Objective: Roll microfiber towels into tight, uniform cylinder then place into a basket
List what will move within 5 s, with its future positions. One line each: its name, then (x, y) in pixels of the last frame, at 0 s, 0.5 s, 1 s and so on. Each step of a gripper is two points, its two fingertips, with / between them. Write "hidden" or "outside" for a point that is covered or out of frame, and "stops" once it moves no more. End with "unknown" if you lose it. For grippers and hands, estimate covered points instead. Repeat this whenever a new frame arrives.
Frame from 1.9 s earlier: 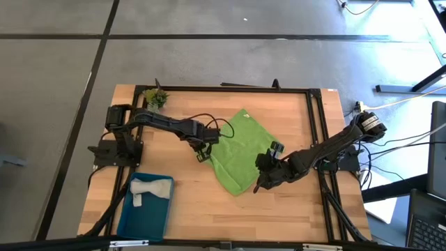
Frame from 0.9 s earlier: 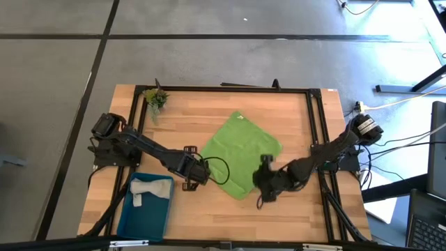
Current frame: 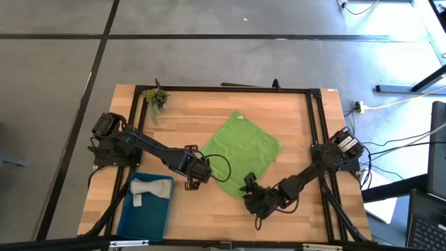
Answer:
green microfiber towel: (239, 153) (239, 153) (241, 154) (245, 156) (250, 149) (251, 146) (251, 143) stops
robot's left gripper: (198, 168)/(198, 168) (198, 168)/(198, 168) (198, 170)/(198, 170) (212, 173)/(212, 173) (221, 153)/(221, 153) (225, 134)/(225, 134) (229, 124)/(229, 124) (230, 120)/(230, 120) (230, 118)/(230, 118) (228, 116)/(228, 116) (228, 115)/(229, 116)
robot's right gripper: (241, 195)/(239, 189) (239, 190)/(239, 190) (248, 185)/(248, 185) (257, 181)/(257, 181) (268, 164)/(268, 164) (276, 150)/(276, 150) (283, 140)/(283, 140) (284, 138)/(285, 138) (283, 139)/(286, 136) stops

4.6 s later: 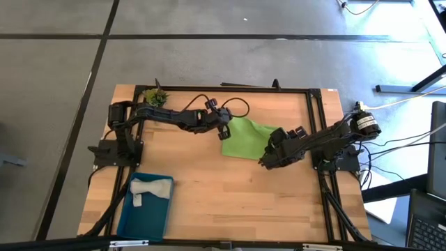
green microfiber towel: (252, 140) (252, 140) (252, 141) (251, 141) (250, 140) (251, 140) (249, 138) (246, 138) (242, 139) stops
robot's left gripper: (228, 115)/(228, 115) (228, 114)/(229, 116) (232, 134)/(233, 138) (225, 143)/(225, 147) (226, 155)/(226, 158) (223, 135)/(224, 139) (223, 143)/(223, 146) (228, 155)/(228, 158) (234, 132)/(234, 136) (237, 135)/(237, 138) (233, 123)/(233, 126)
robot's right gripper: (281, 136)/(287, 132) (280, 138)/(288, 134) (262, 158)/(267, 152) (265, 155)/(270, 149) (266, 145)/(270, 138) (254, 153)/(258, 146) (259, 147)/(264, 141) (260, 140)/(264, 133) (254, 142)/(258, 135) stops

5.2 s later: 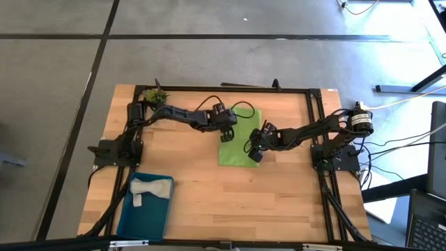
green microfiber towel: (240, 137) (242, 137) (242, 137) (242, 137) (242, 137) (242, 135) (242, 131) (243, 125) (243, 123) stops
robot's left gripper: (231, 119)/(232, 123) (228, 110)/(230, 113) (223, 117)/(224, 121) (224, 130)/(224, 134) (223, 133)/(224, 137) (222, 133)/(223, 137) (223, 136)/(223, 140) stops
robot's right gripper: (252, 144)/(256, 138) (253, 144)/(257, 137) (256, 153)/(256, 144) (261, 169)/(258, 161) (258, 166)/(256, 160) (256, 157)/(256, 156) (256, 133)/(256, 133) (257, 117)/(258, 117) (258, 114)/(258, 114) (257, 112)/(257, 111) (255, 113)/(258, 109)

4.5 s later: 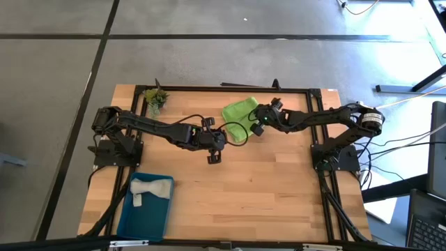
green microfiber towel: (243, 121) (243, 121) (243, 121) (243, 121) (237, 128) (231, 137) (228, 144) stops
robot's left gripper: (222, 137)/(223, 141) (222, 137)/(223, 141) (222, 137)/(223, 141) (222, 137)/(223, 141) (218, 138)/(218, 142) (210, 147)/(210, 151) (209, 161)/(209, 165) (208, 166)/(208, 170) (209, 166)/(209, 170) (209, 166)/(209, 170) (216, 166)/(216, 171)
robot's right gripper: (257, 112)/(257, 111) (255, 113)/(258, 109) (253, 121)/(258, 114) (256, 123)/(262, 118) (253, 136)/(258, 133) (241, 154)/(246, 151) (241, 147)/(244, 140) (247, 157)/(247, 148) (245, 161)/(243, 153) (245, 156)/(243, 151) (244, 155)/(244, 155)

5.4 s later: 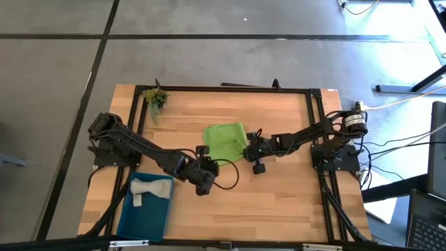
green microfiber towel: (225, 145) (225, 145) (225, 145) (225, 145) (225, 144) (228, 141) (230, 138) (231, 136) (232, 135) (233, 133) (235, 131)
robot's left gripper: (215, 165)/(215, 171) (215, 160)/(215, 167) (213, 161)/(212, 167) (213, 164)/(213, 164) (218, 166)/(218, 166) (215, 151)/(215, 151) (214, 140)/(214, 140) (214, 134)/(214, 134) (215, 136)/(215, 136) stops
robot's right gripper: (243, 155)/(243, 155) (243, 155)/(243, 155) (242, 155)/(242, 155) (242, 155)/(242, 155) (243, 155)/(243, 155) (243, 155)/(243, 155) (243, 155)/(243, 155) (243, 155)/(243, 155) (242, 157)/(242, 156) (242, 154)/(242, 154) (244, 135)/(244, 135)

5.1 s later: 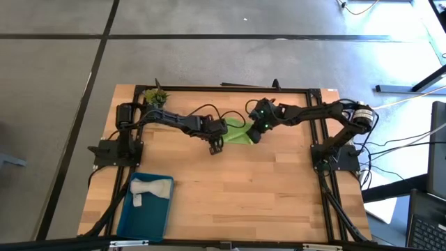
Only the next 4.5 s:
robot's left gripper: (216, 139)/(216, 139) (214, 135)/(214, 135) (216, 126)/(216, 126) (216, 127)/(216, 127) (214, 122)/(215, 125) (219, 118)/(221, 122) (221, 133)/(222, 137) (219, 136)/(220, 140) stops
robot's right gripper: (246, 133)/(246, 133) (247, 136)/(247, 136) (246, 137)/(247, 137) (245, 138)/(246, 137) (244, 139)/(247, 135) (245, 139)/(247, 135) (244, 140)/(247, 136) (252, 141)/(253, 136) (244, 149)/(243, 143) (245, 146)/(244, 140)

